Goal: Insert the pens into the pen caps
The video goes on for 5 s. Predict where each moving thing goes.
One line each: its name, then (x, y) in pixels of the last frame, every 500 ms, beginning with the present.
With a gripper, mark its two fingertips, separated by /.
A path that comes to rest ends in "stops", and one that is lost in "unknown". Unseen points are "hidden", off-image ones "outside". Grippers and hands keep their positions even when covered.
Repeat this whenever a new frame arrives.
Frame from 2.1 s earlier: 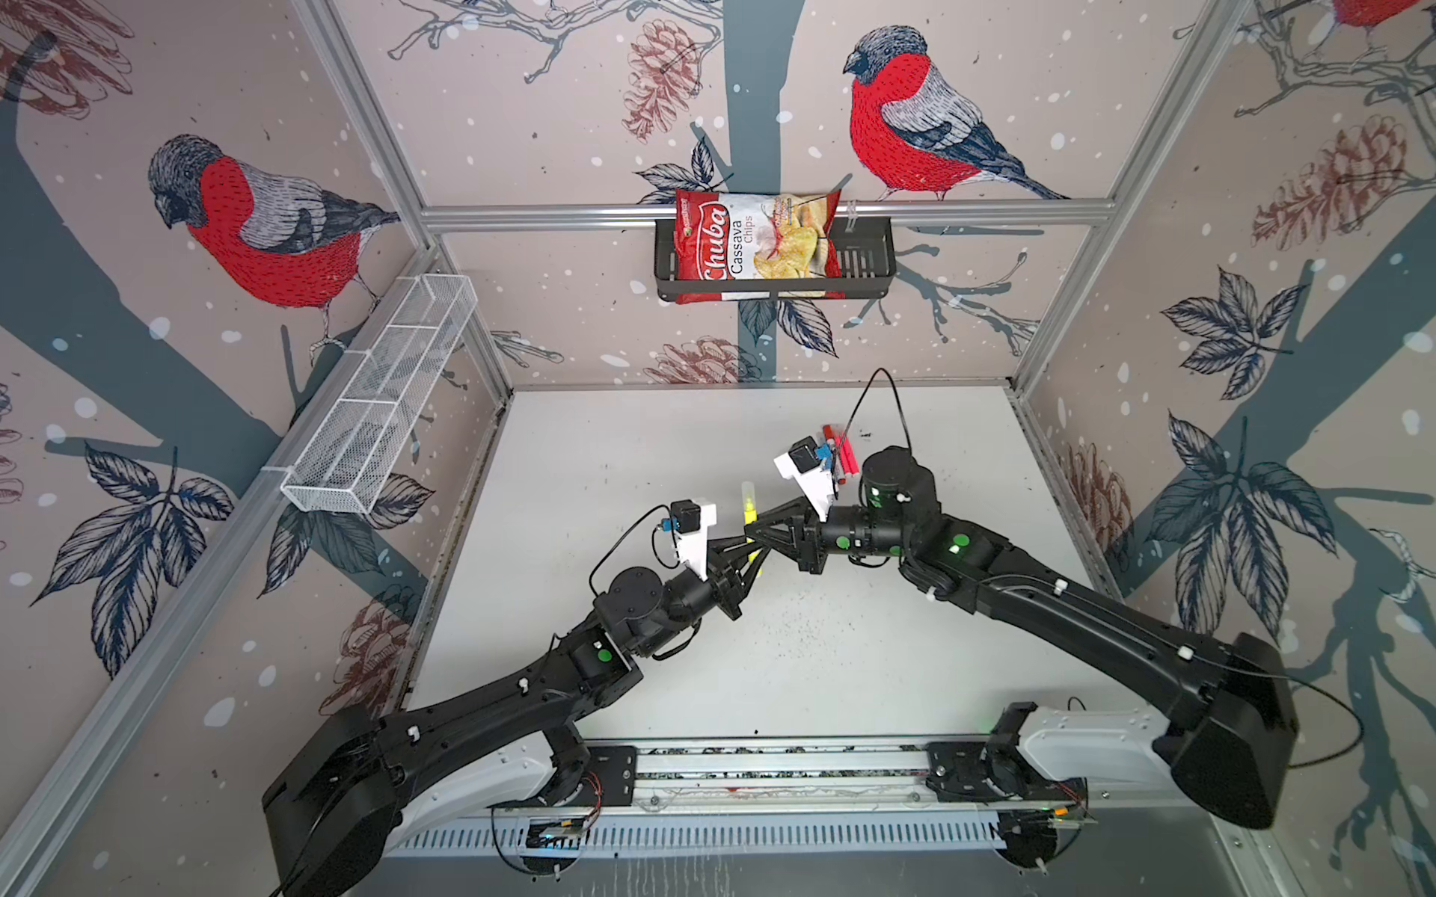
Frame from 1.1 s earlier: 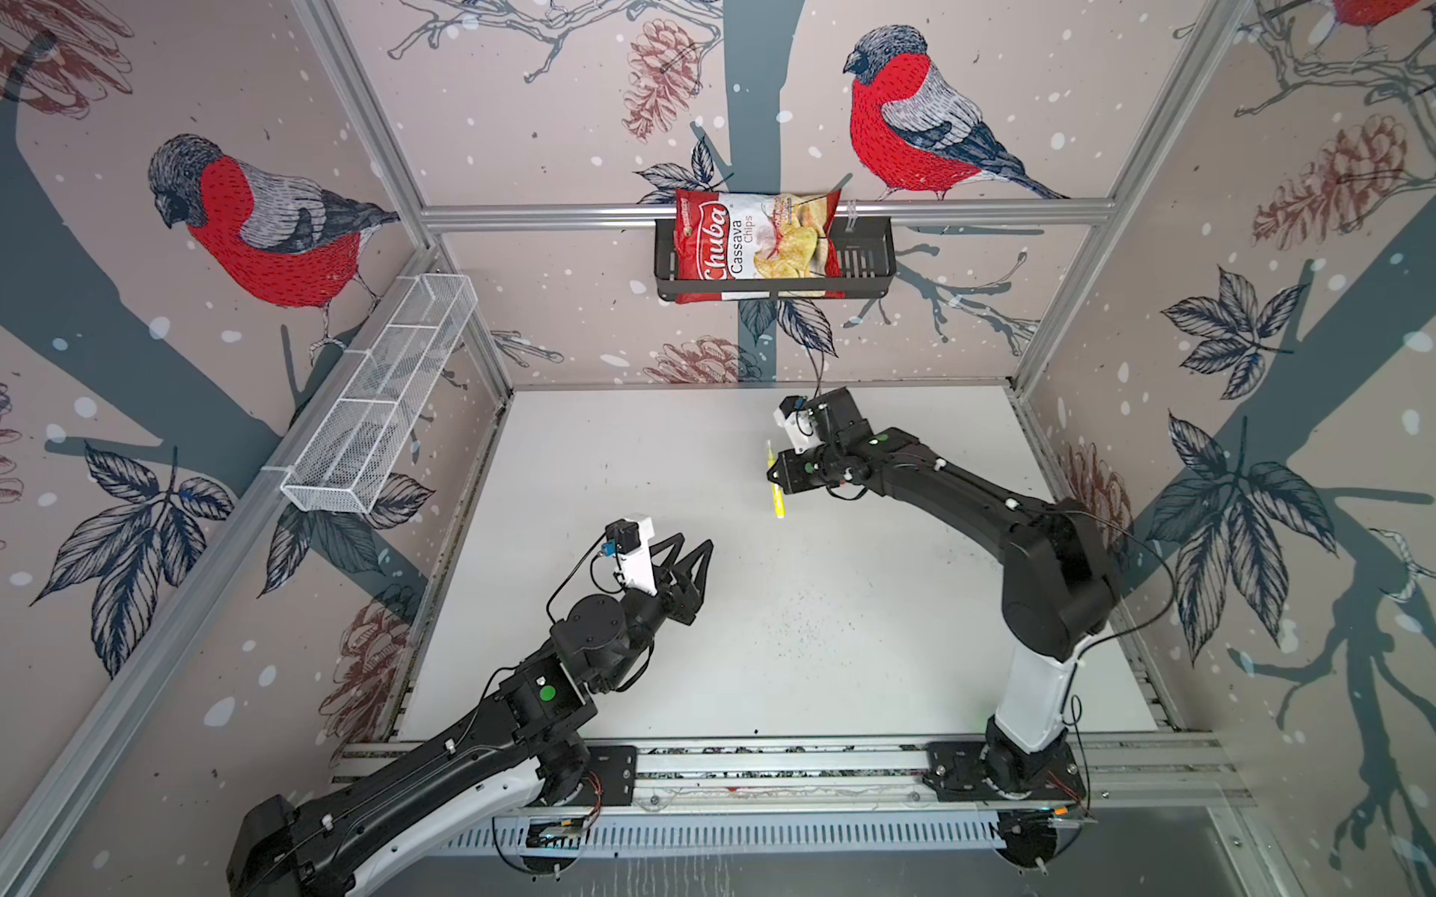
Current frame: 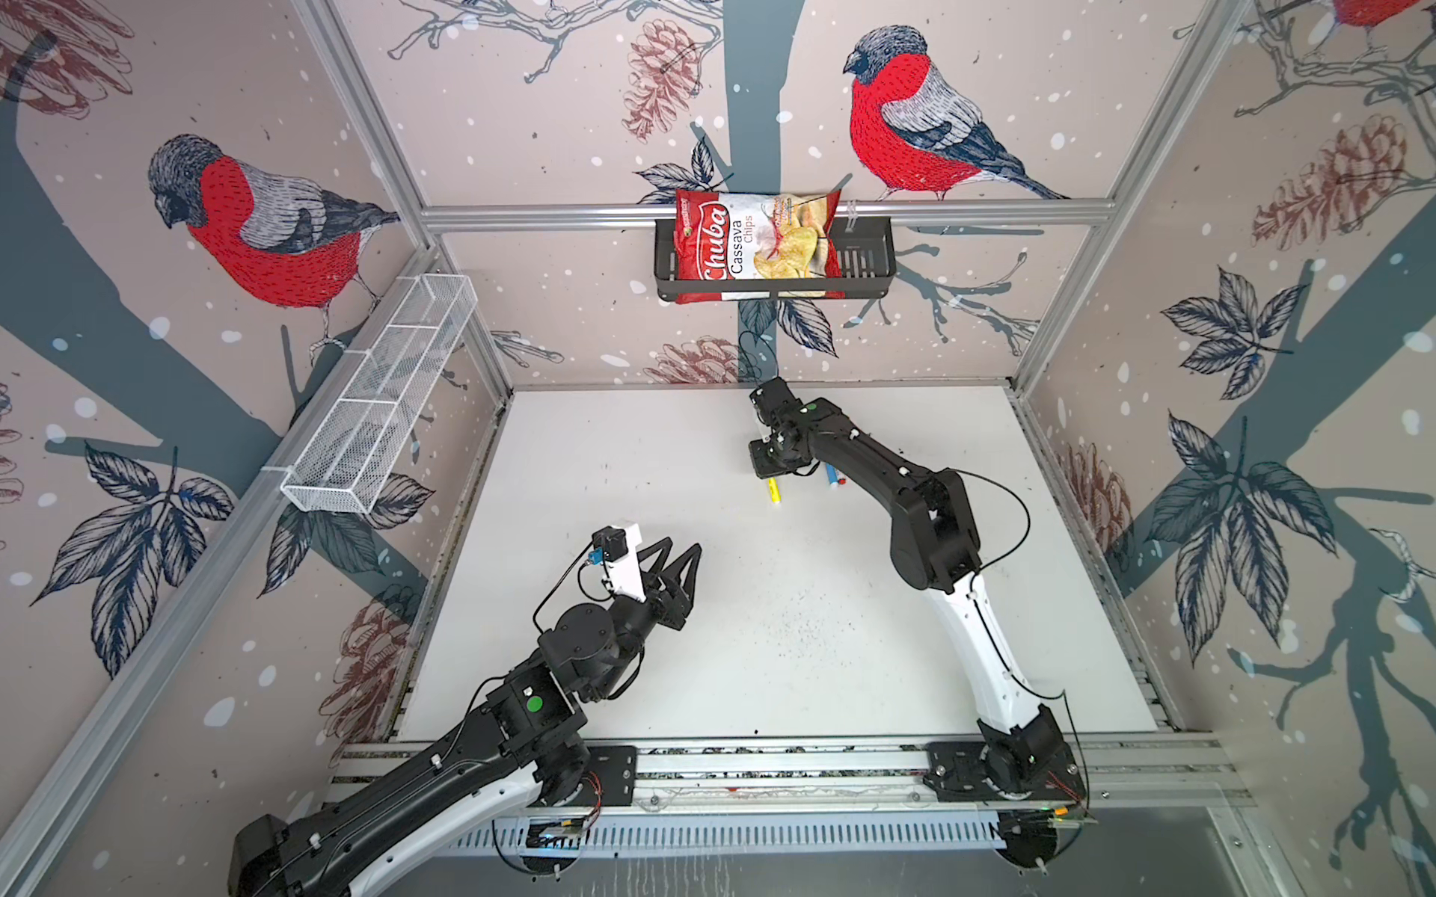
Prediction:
yellow highlighter pen: (772, 473) (808, 466) (819, 462) stops
robot's left gripper: (672, 540)/(699, 547) (673, 541)/(701, 547) (676, 538)/(704, 545) (679, 538)/(707, 544) (677, 536)/(706, 543) (672, 520)/(714, 527) (645, 501)/(708, 508) (619, 505)/(686, 508) (587, 526)/(654, 522) (577, 550)/(641, 544) (559, 568)/(621, 558)
robot's right gripper: (763, 467)/(769, 466) (800, 459)/(806, 458) (812, 456)/(818, 455) (807, 453)/(820, 450) (801, 437)/(816, 433) (828, 426)/(844, 424) (840, 428)/(894, 419) (892, 455)/(952, 451) (931, 492)/(996, 498) (950, 530)/(1014, 544) (950, 549)/(1013, 563)

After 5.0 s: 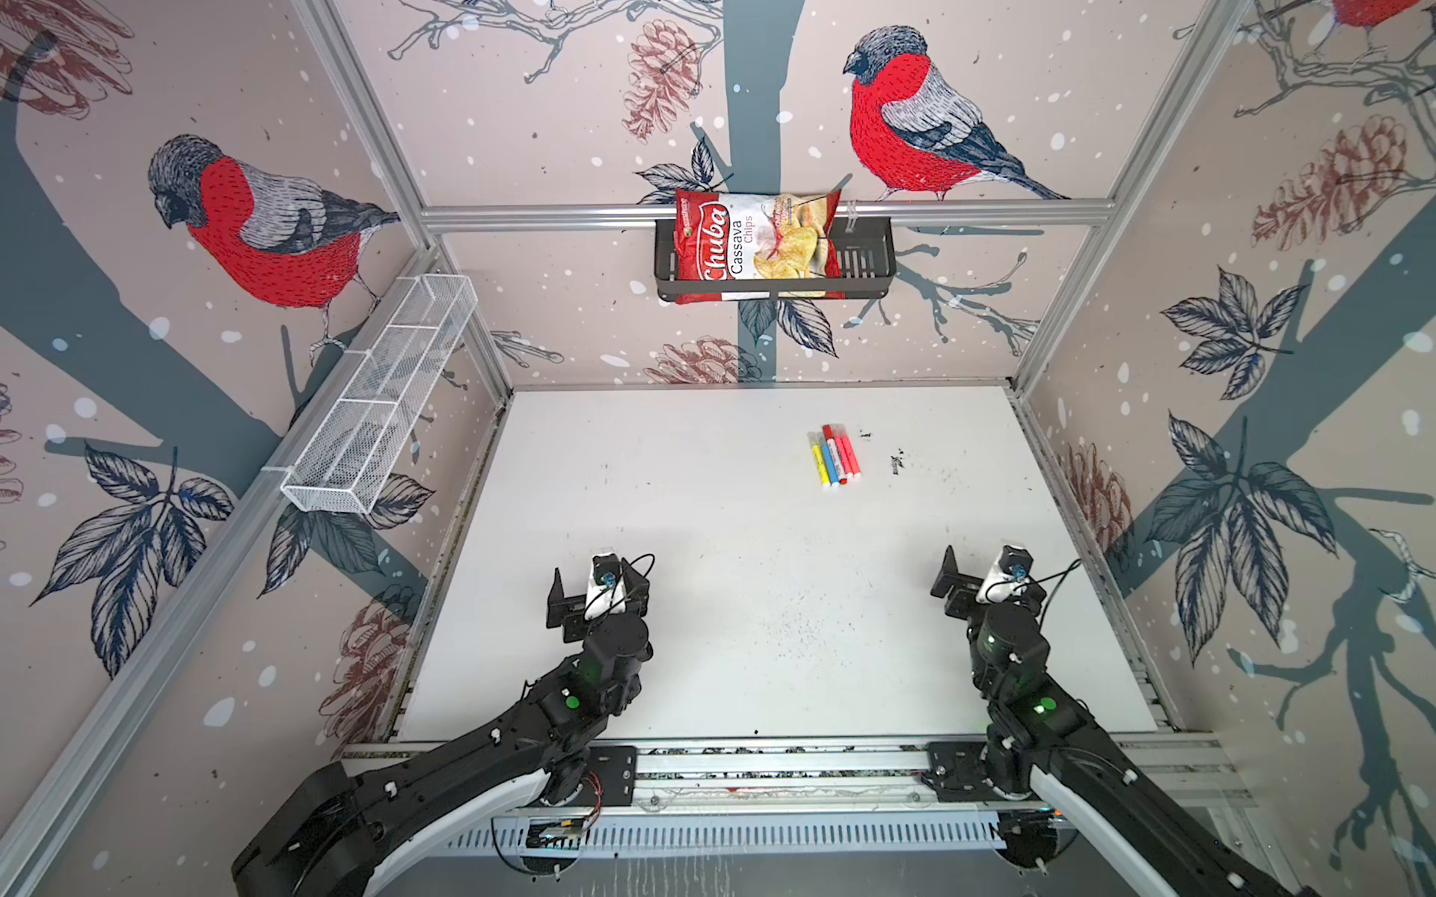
robot's left gripper: (558, 571)/(620, 561) (557, 571)/(619, 561) (543, 576)/(604, 559) (536, 573)/(597, 555) (529, 568)/(589, 546) (522, 567)/(581, 544) (519, 561)/(576, 536) (516, 558)/(573, 531) (509, 557)/(565, 528) (519, 544)/(575, 518) (517, 547)/(572, 524)
robot's right gripper: (950, 549)/(1013, 564) (968, 544)/(1030, 567) (992, 532)/(1052, 563) (1001, 525)/(1060, 558) (992, 527)/(1051, 558) (991, 525)/(1050, 555) (994, 514)/(1052, 545) (999, 506)/(1057, 538) (1009, 511)/(1063, 545) (972, 499)/(1031, 521) (969, 503)/(1028, 523)

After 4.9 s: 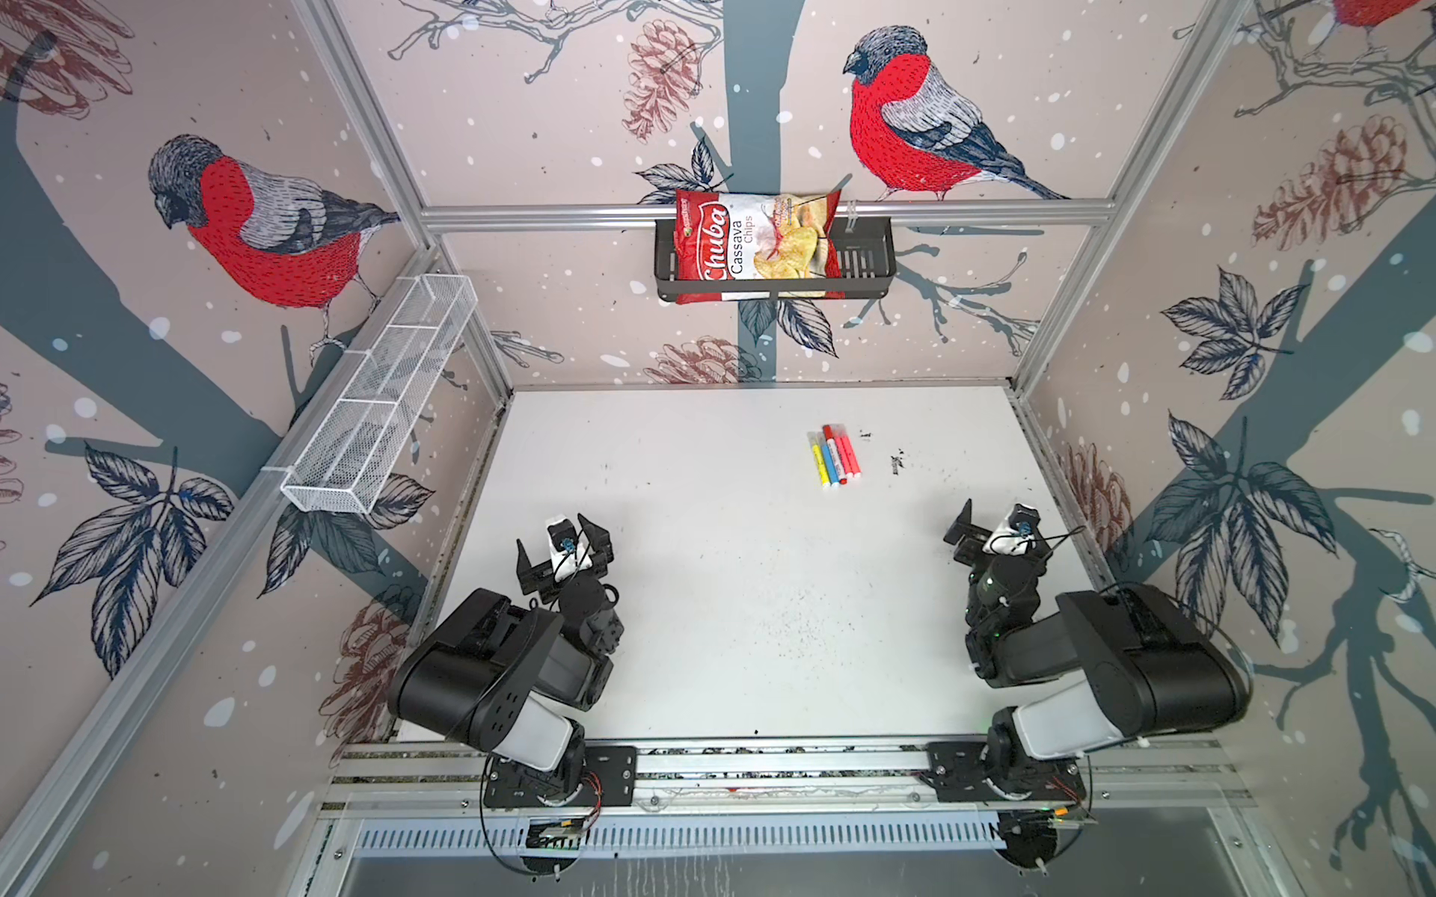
robot's left gripper: (520, 542)/(577, 519) (541, 538)/(599, 528) (538, 514)/(595, 501) (538, 509)/(594, 496) (550, 505)/(606, 497) stops

